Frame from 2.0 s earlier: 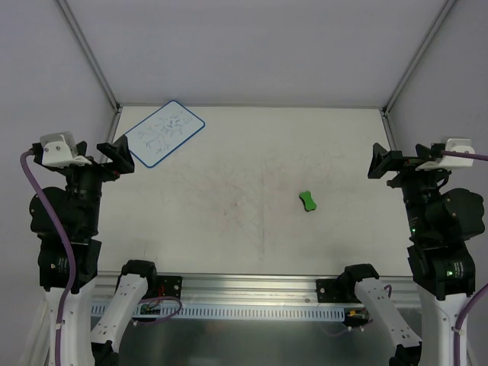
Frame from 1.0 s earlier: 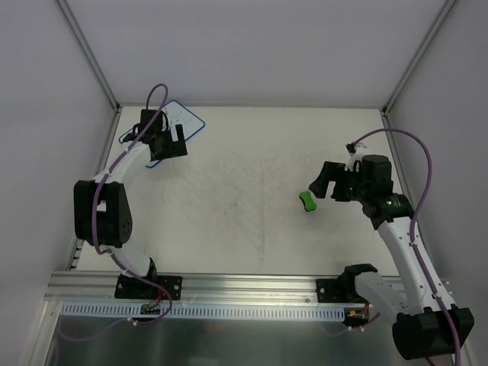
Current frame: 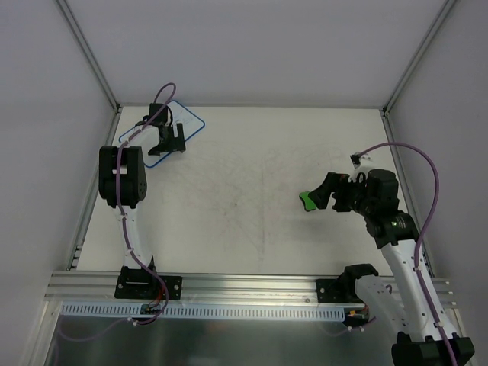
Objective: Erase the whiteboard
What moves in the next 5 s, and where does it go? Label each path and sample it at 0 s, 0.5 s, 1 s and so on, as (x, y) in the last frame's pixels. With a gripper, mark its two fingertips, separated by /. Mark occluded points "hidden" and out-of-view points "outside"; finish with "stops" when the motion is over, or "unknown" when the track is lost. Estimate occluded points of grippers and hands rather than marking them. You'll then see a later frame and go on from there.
blue-framed whiteboard: (162, 133) (171, 144) (191, 169) (225, 203) (233, 210) (233, 210) (233, 210) (233, 210) (233, 210) (233, 211) (241, 217)
green bone-shaped eraser: (307, 201) (307, 201) (307, 201) (307, 201) (307, 201) (308, 201) (306, 201) (298, 201) (280, 201) (265, 205) (262, 211)
robot's left gripper: (160, 153)/(182, 150) (170, 158)/(181, 158) (210, 181)/(214, 181) (259, 217)/(266, 218) (239, 184)/(263, 183) (184, 199)/(210, 194) (176, 213)/(201, 208) (180, 209)/(204, 203) (189, 187)/(206, 184) (198, 182)/(200, 181) (205, 191)/(206, 191)
robot's right gripper: (310, 194)/(332, 194) (310, 195)/(332, 195) (310, 196)/(332, 197) (313, 199)/(336, 202) (312, 203)/(336, 205) (303, 202)/(322, 201) (305, 201)/(315, 200) (299, 200)/(306, 200) (273, 196)/(279, 195) (262, 204)/(268, 202) (258, 211)/(264, 209)

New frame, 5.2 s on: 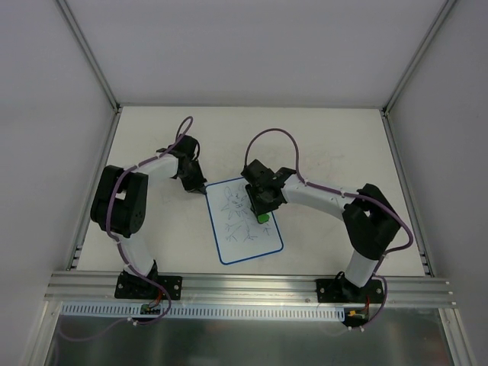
blue-framed whiteboard: (243, 220) (245, 221) (247, 221) (251, 220) (254, 218) (254, 218) (254, 217) (251, 216) stops
green bone-shaped eraser: (261, 213) (262, 217) (262, 217) (267, 215) (270, 214) (269, 215) (270, 217) (274, 220) (267, 226) stops
robot's left gripper: (205, 192)/(206, 191) (205, 207)/(212, 204) (214, 211)/(215, 211) (216, 210)/(217, 210) (219, 208)/(220, 208) (220, 207)/(220, 207) (218, 205)/(219, 205) (218, 202)/(218, 202) (216, 200)/(217, 200) (214, 195)/(215, 195) (206, 201)/(216, 197)
robot's right gripper: (257, 214)/(263, 212) (258, 218)/(264, 216) (259, 218)/(265, 215) (264, 216)/(270, 215) (273, 212)/(279, 211) (260, 216)/(266, 215) (274, 217)/(280, 216) (272, 220)/(278, 218) (260, 228)/(266, 225) (263, 233)/(269, 230) (265, 233)/(270, 229)

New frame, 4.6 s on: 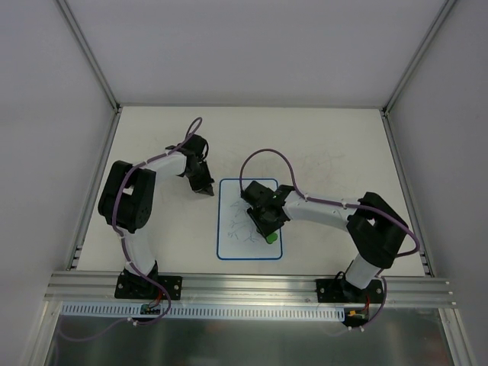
blue-framed whiteboard: (249, 219) (248, 212) (248, 207) (249, 205) (253, 203) stops
green bone-shaped eraser: (268, 234) (266, 227) (262, 221) (250, 221) (266, 218) (257, 221) (249, 223) (269, 223) (267, 216) (257, 214) (255, 215)
robot's left gripper: (213, 193)/(214, 193) (207, 207)/(218, 203) (218, 210)/(219, 210) (219, 210)/(220, 209) (221, 209)/(222, 208) (221, 209)/(222, 208) (222, 209)/(223, 209) (223, 208)/(224, 208) (224, 208)/(225, 207) (214, 203)/(224, 200) (215, 201)/(234, 196)
robot's right gripper: (265, 235)/(270, 231) (265, 229)/(270, 226) (262, 221)/(268, 219) (245, 222)/(251, 219) (264, 218)/(270, 216) (265, 217)/(270, 215) (247, 224)/(252, 221) (272, 223)/(277, 222) (266, 217)/(272, 215) (249, 217)/(261, 214) (281, 204)/(292, 204)

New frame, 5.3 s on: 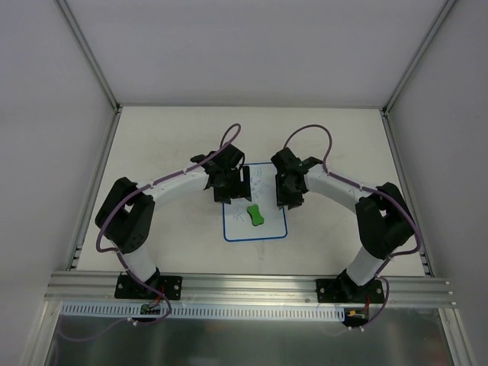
green bone-shaped eraser: (255, 215) (255, 215) (253, 214) (246, 212) (227, 209) (234, 212) (242, 214) (228, 210) (227, 206) (253, 201) (249, 198)
robot's left gripper: (231, 201)/(251, 199) (242, 209)/(261, 208) (245, 212)/(259, 212) (247, 211)/(251, 211) (220, 207)/(225, 206) (232, 210)/(236, 211) (241, 213)/(245, 214) (225, 209)/(229, 209) (224, 202)/(228, 202) (256, 202)/(260, 203) (246, 197)/(250, 197)

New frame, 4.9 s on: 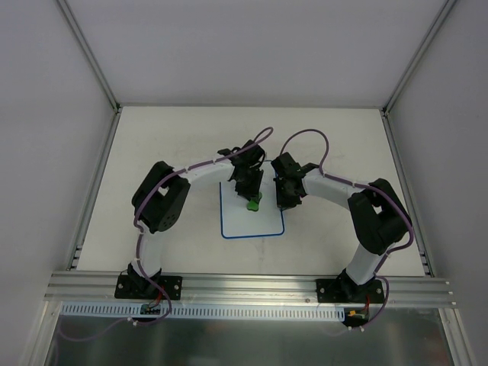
blue-framed whiteboard: (252, 199) (252, 199) (253, 198) (254, 197) (254, 197) (256, 199) (256, 199) (256, 199) (256, 199) (256, 199) (262, 198)
green bone-shaped eraser: (254, 201) (226, 186) (231, 186) (248, 188) (230, 178) (236, 184) (238, 187) (239, 188) (239, 188) (239, 187) (244, 187)
robot's left gripper: (252, 199)/(255, 200) (223, 186)/(227, 186) (229, 182)/(233, 183) (249, 188)/(252, 188) (225, 176)/(229, 176) (233, 182)/(237, 182) (220, 190)/(245, 190) (188, 208)/(212, 204) (194, 213)/(216, 206) (200, 213)/(219, 207) (219, 209)/(232, 206)
robot's right gripper: (282, 209)/(282, 209) (282, 208)/(282, 208) (284, 207)/(284, 207) (285, 207)/(285, 207) (285, 207)/(285, 207) (286, 207)/(286, 207) (270, 196)/(284, 194) (240, 185)/(255, 182) (234, 184)/(244, 182) (237, 185)/(243, 184) (242, 184)/(248, 183)

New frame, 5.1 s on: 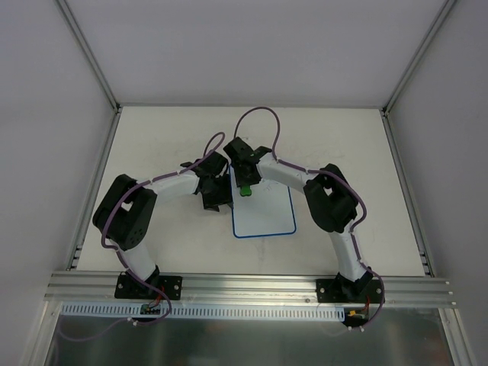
green bone-shaped eraser: (245, 187) (263, 176) (258, 181) (262, 186) (283, 180) (251, 181) (267, 172) (273, 167) (245, 166) (267, 169) (309, 175)
robot's left gripper: (220, 209)/(233, 206) (222, 207)/(234, 204) (231, 203)/(232, 203) stops
robot's right gripper: (243, 184)/(248, 183) (260, 173)/(266, 173) (255, 179)/(261, 178) (258, 183)/(263, 181) (282, 177)/(288, 177) (248, 181)/(253, 179) (262, 170)/(268, 169) (274, 165)/(279, 165) (238, 166)/(243, 165) (272, 164)/(277, 164) (309, 173)/(315, 174)

